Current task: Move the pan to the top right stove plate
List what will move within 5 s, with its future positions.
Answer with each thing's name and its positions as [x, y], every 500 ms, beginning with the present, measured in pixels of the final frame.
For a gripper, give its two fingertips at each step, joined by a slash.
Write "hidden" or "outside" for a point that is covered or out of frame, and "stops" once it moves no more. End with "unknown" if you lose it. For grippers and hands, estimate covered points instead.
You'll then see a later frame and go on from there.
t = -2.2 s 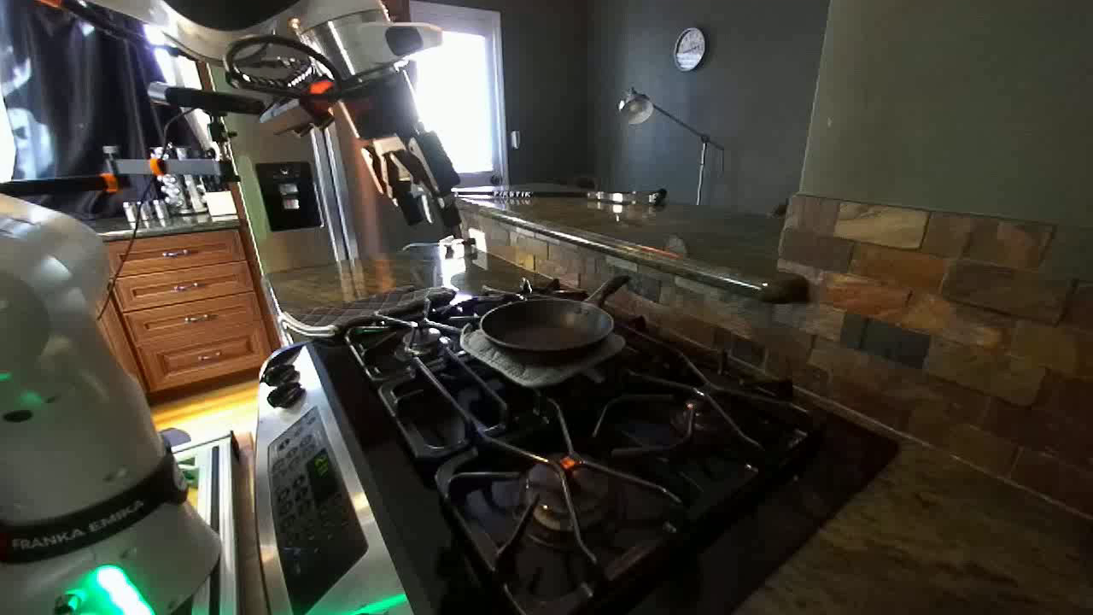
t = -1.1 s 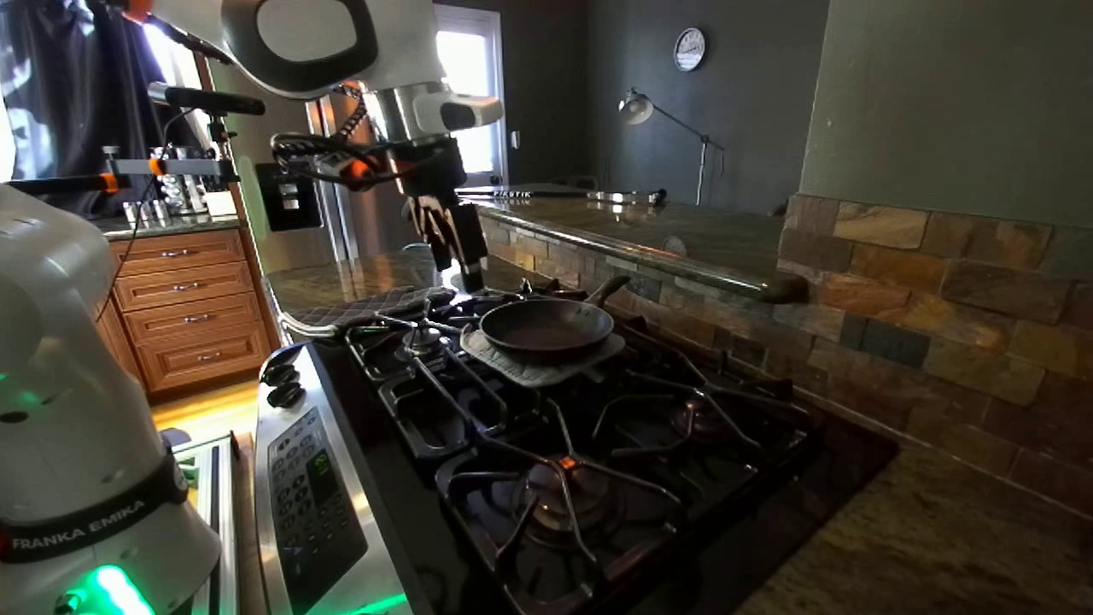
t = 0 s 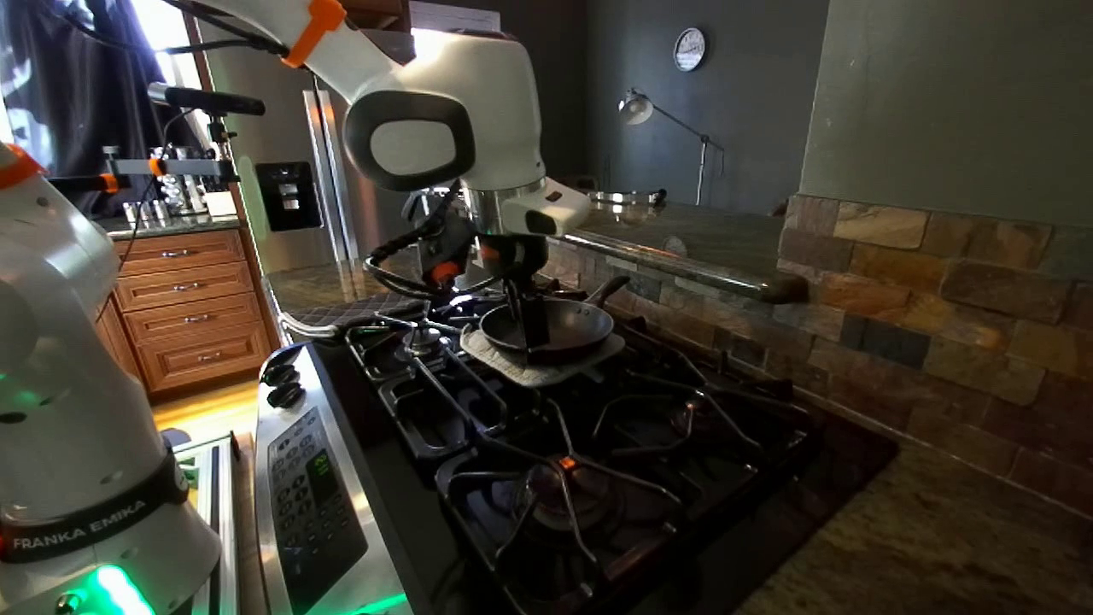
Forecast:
small black frying pan: [550, 326] [550, 326] [550, 326] [550, 323] [550, 318] [551, 314] [545, 305] [545, 299] [551, 299] [563, 304] [585, 308]
gripper: [536, 360]/[519, 323] [546, 369]/[533, 329] [552, 371]/[543, 340] [553, 365]/[551, 359] [560, 357]/[560, 353] [566, 351]/[564, 348] [564, 352]/[562, 349] [561, 352]/[559, 348] [558, 353]/[557, 349] [579, 362]/[578, 357] [591, 372]/[591, 367]

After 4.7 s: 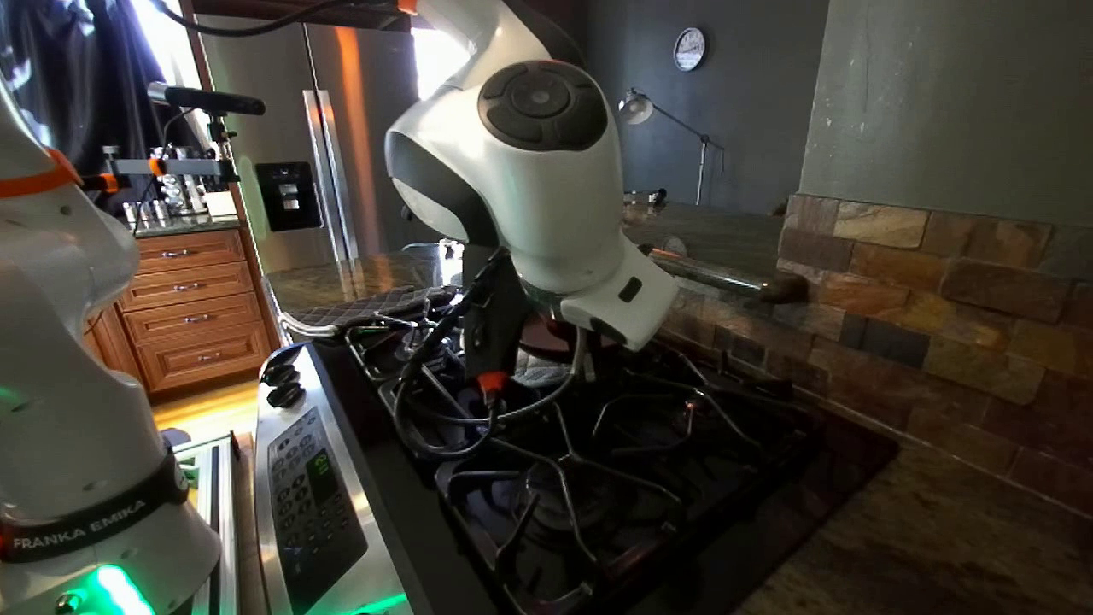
small black frying pan: [570, 306] [593, 309] [626, 321] [635, 322] [624, 316] [605, 311] [585, 308] [569, 309] [558, 306] [562, 306] [583, 317]
gripper: [586, 365]/[585, 361] [594, 375]/[593, 370] [615, 385]/[616, 380] [618, 382]/[619, 376] [608, 369]/[608, 364] [592, 362]/[592, 358] [580, 361]/[580, 356] [575, 362]/[574, 357] [566, 357]/[565, 353] [557, 355]/[557, 351] [553, 367]/[554, 362]

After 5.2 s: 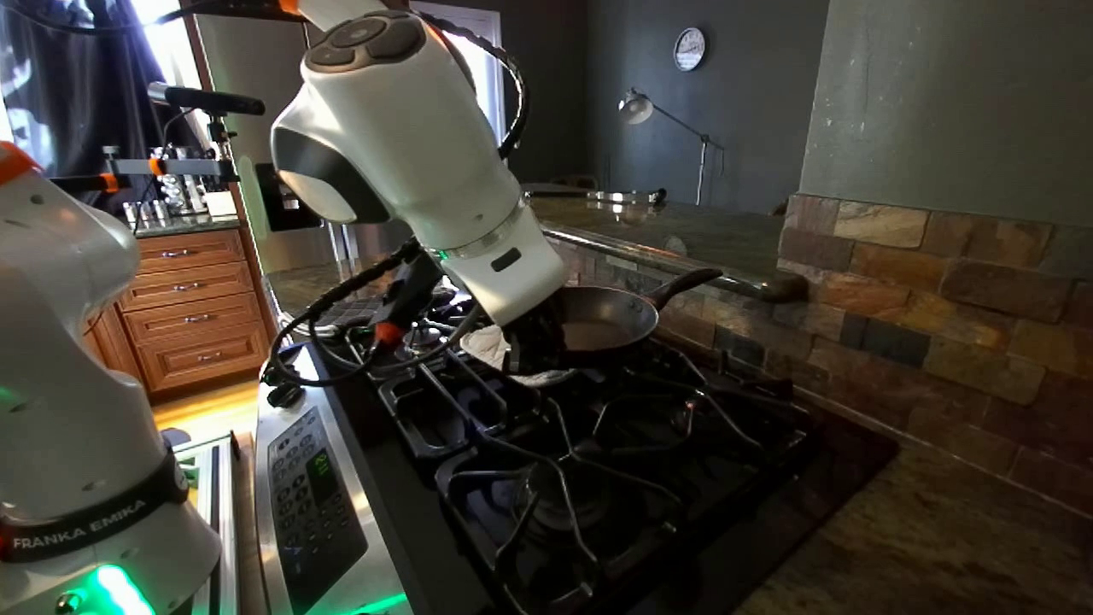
small black frying pan: [591, 321] [620, 326] [643, 331] [662, 337] [675, 347] [683, 356] [692, 365] [704, 365] [716, 377] stops
gripper: [560, 367]/[562, 362] [569, 369]/[571, 364] [582, 379]/[585, 374] [584, 374]/[587, 369] [589, 382]/[593, 378] [596, 391]/[599, 386] [602, 398]/[606, 394] [618, 396]/[622, 392] [631, 408]/[635, 404] [637, 412]/[641, 408] [636, 409]/[657, 386]

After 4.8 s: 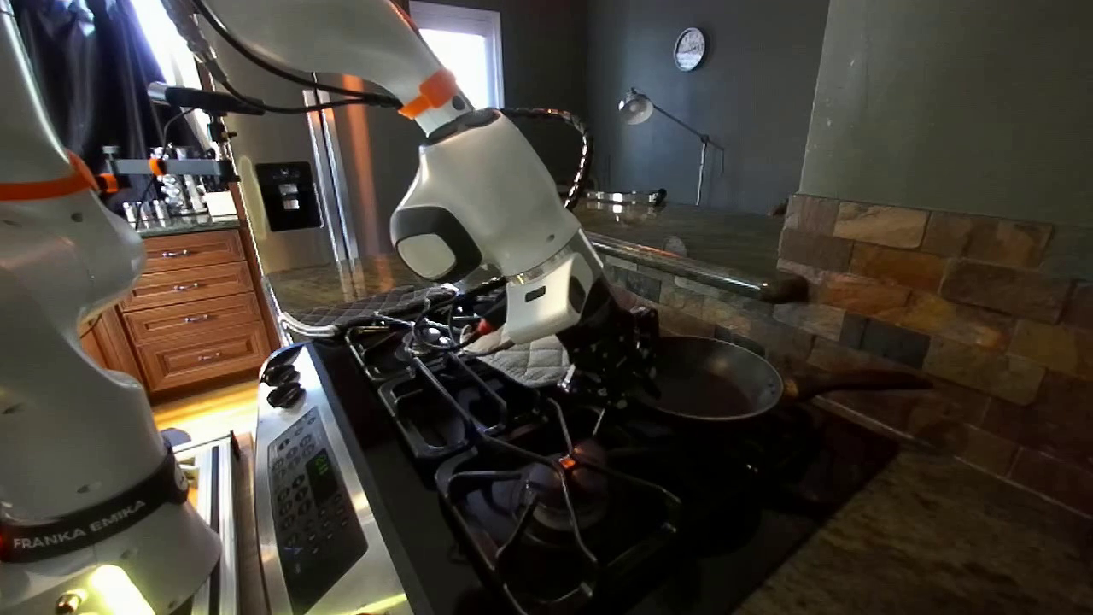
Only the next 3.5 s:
gripper: [637, 411]/[652, 396] [632, 409]/[661, 376] [613, 410]/[657, 359] [586, 404]/[625, 353] [573, 354]/[601, 307] [597, 302]/[605, 270] [637, 264]/[631, 239] [639, 266]/[632, 240]

